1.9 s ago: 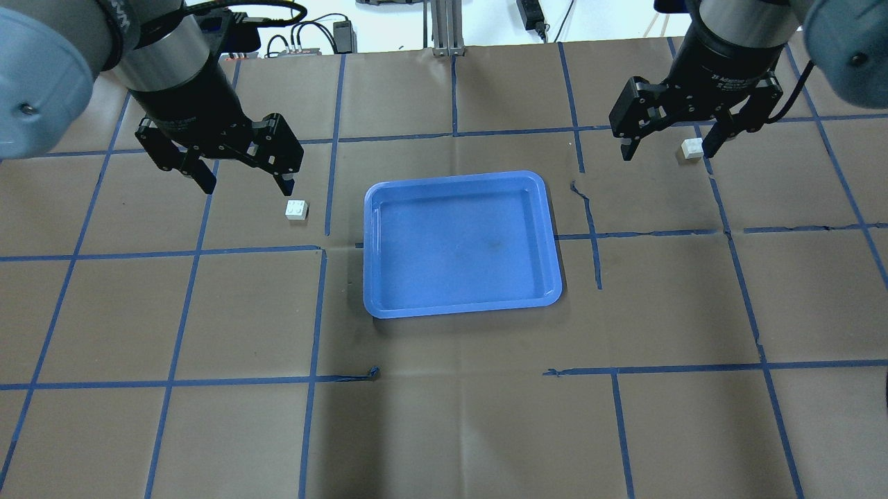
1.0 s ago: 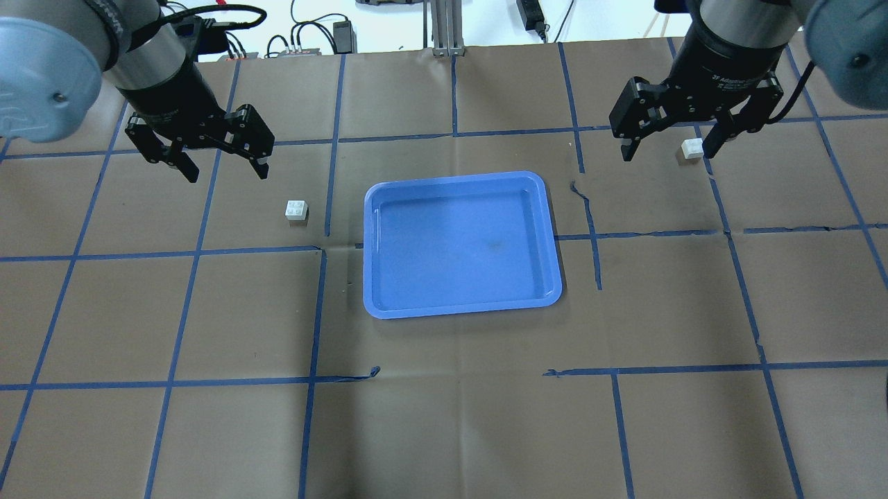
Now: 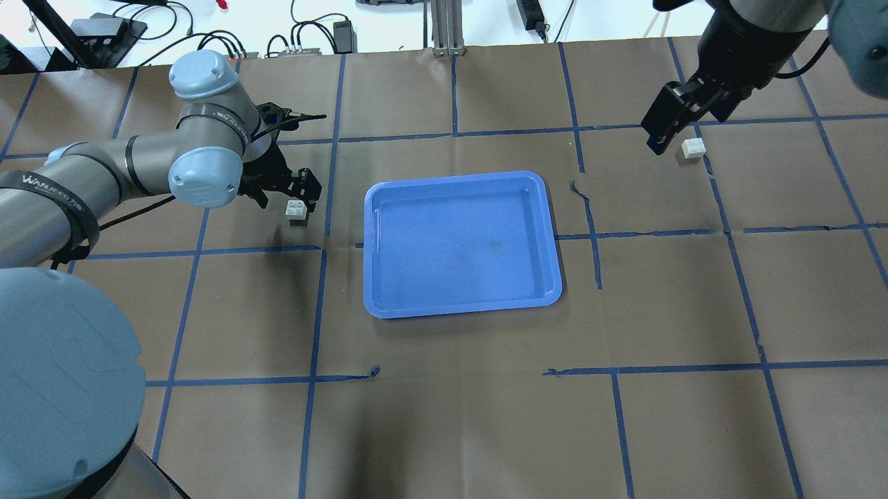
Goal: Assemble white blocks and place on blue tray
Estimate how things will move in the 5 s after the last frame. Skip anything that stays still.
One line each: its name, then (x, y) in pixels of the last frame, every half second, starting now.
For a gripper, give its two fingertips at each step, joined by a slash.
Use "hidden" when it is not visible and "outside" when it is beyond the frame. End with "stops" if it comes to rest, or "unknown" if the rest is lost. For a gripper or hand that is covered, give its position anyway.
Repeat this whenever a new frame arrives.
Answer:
white block: (296, 211) (296, 211) (296, 211) (294, 211) hidden (375, 211) (416, 238) (448, 258) stops
white block: (692, 148) (692, 148) (692, 148) (692, 148) (692, 148) (692, 148) (692, 148) (693, 148) (695, 147) (701, 134) (693, 123)
robot's left gripper: (266, 203)/(310, 206) (274, 211)/(311, 214) (281, 213)/(308, 215) (286, 209)/(302, 211) (313, 204)/(327, 212) (362, 206)/(368, 220) (412, 232)/(415, 248) (439, 251)/(441, 267) (446, 247)/(447, 264) (445, 240)/(448, 269) (437, 213)/(444, 256)
robot's right gripper: (656, 149)/(713, 120) (728, 148)/(741, 98) (771, 109)/(752, 58) (762, 98)/(744, 53) (731, 132)/(720, 92) (711, 152)/(700, 113) (703, 160)/(692, 122) (697, 166)/(687, 134) (692, 158)/(687, 141) (697, 147)/(693, 131) (690, 129)/(686, 113)

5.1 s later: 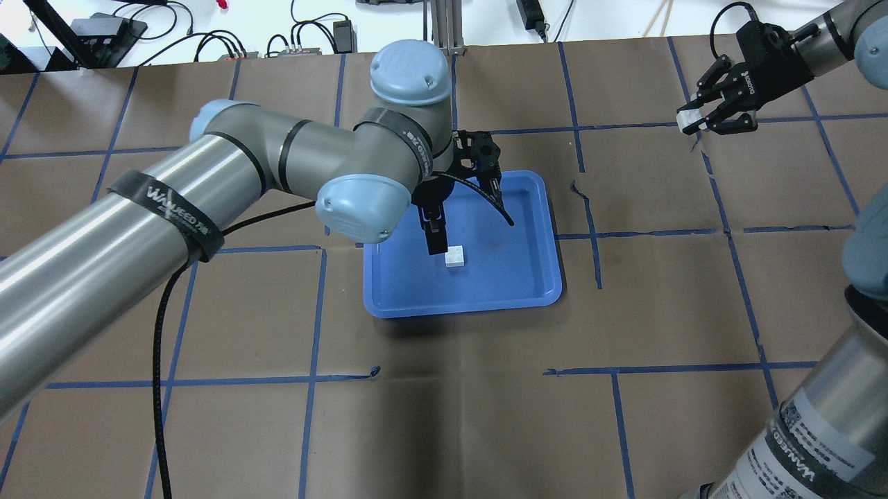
white block: (690, 121) (637, 150) (558, 179) (495, 208) (483, 238) (479, 252) (470, 257) stops
robot's left gripper: (426, 204)/(435, 248) (346, 178)/(366, 230) (279, 165)/(310, 218) (220, 154)/(279, 183) (203, 141)/(277, 145) (195, 150)/(272, 145) (194, 160)/(270, 156) (192, 160)/(268, 157) (191, 158)/(267, 155) (185, 153)/(261, 150) (183, 153)/(259, 149)
robot's right gripper: (683, 133)/(678, 117) (632, 163)/(628, 146) (547, 189)/(545, 172) (481, 220)/(484, 202) (476, 248)/(478, 230) (473, 262)/(474, 244) (465, 269)/(464, 252) stops

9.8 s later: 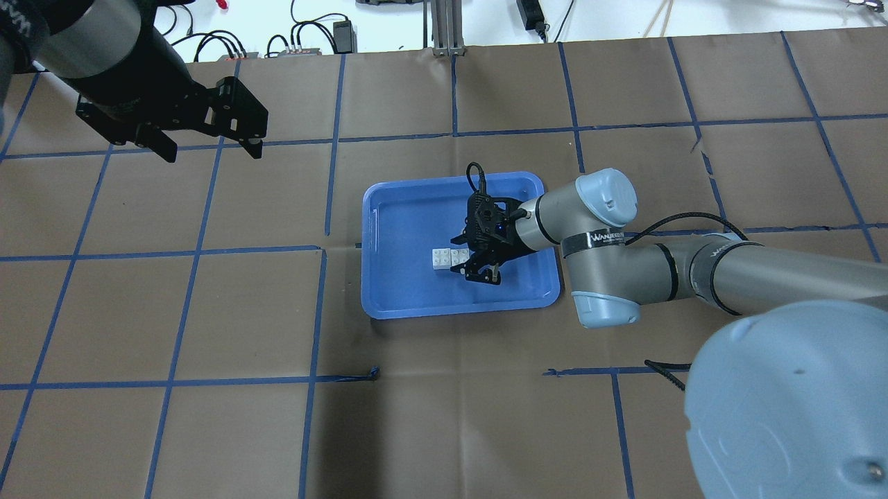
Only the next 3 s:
robot's right gripper: (454, 267)/(454, 244) (461, 260)/(466, 214) (492, 244)/(506, 202) (533, 206)/(565, 173) (592, 163)/(645, 142) (642, 151)/(714, 144) (626, 171)/(703, 165)

